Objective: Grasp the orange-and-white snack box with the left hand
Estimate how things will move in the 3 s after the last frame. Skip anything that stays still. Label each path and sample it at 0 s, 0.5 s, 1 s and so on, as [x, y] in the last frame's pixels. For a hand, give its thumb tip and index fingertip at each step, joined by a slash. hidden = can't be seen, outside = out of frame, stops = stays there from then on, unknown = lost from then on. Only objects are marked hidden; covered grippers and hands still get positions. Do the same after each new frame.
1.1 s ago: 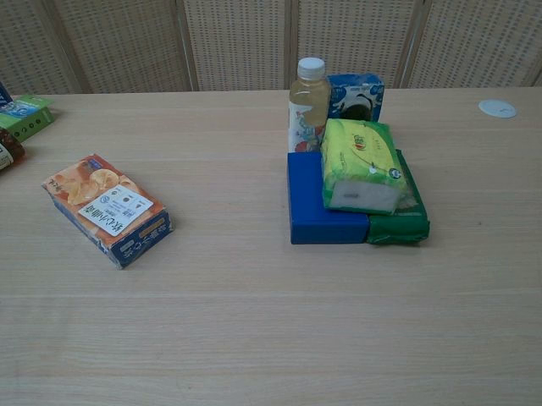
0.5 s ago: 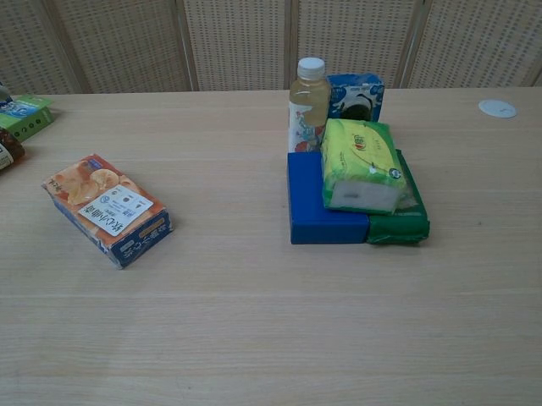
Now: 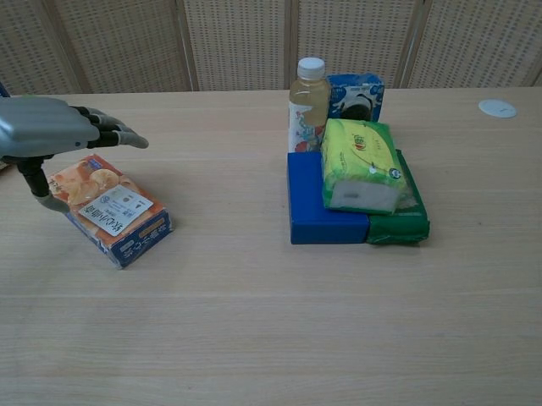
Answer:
orange-and-white snack box: [108, 210] [110, 210] [110, 211] [109, 209] [108, 206] [105, 44] hidden
robot hand: [67, 210]/[147, 145] [81, 220]/[161, 161] [75, 230]/[157, 176] [80, 234]/[154, 184] [90, 230]/[151, 187] [98, 78]/[155, 10] outside

